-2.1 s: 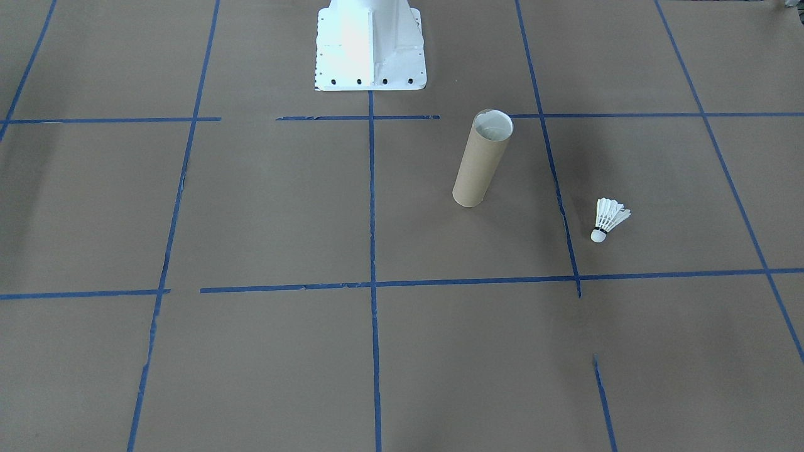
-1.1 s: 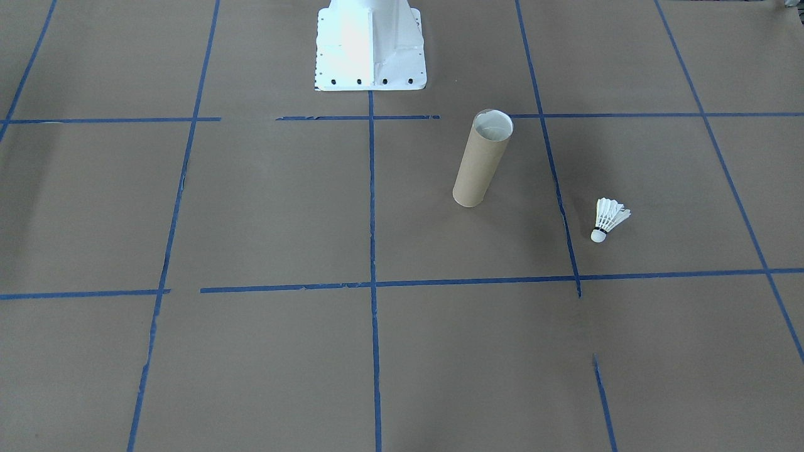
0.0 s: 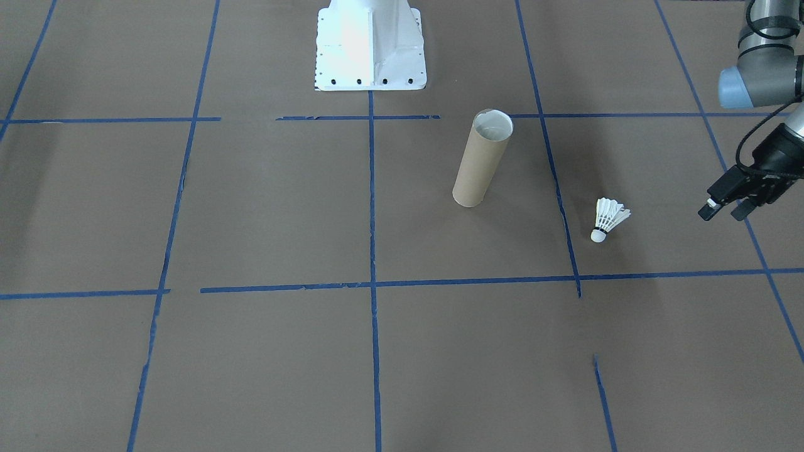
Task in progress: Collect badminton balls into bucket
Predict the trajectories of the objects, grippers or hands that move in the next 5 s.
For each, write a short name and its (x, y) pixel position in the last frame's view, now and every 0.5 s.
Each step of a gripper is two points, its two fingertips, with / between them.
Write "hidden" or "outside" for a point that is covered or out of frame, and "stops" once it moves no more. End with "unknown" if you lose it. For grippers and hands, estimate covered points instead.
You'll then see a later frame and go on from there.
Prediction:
white badminton shuttlecock: (608, 218) (608, 218) (608, 218) (608, 218) (606, 217) (604, 216) (602, 215) (626, 212) (649, 208) (620, 192) (585, 164)
black robot gripper: (706, 220)/(701, 213) (672, 212)/(667, 206) (638, 205)/(633, 198) (616, 209)/(611, 202) (611, 208)/(606, 202) (608, 206)/(605, 201) (605, 205)/(603, 201) (628, 201)/(626, 197) (651, 197)/(648, 193) (617, 178)/(614, 174) (579, 152)/(576, 147)

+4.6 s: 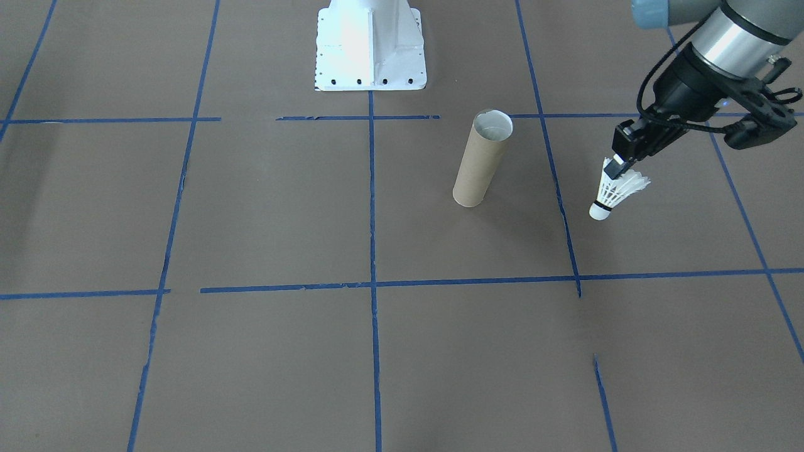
white badminton shuttlecock: (616, 190) (580, 160) (543, 130) (510, 107) (491, 128) stops
black robot gripper: (612, 176)/(609, 171) (573, 149)/(571, 144) (534, 121)/(532, 116) (500, 98)/(499, 93) (491, 100)/(501, 97) (483, 114)/(485, 106) (569, 141)/(566, 132) (726, 178)/(721, 170) outside outside outside

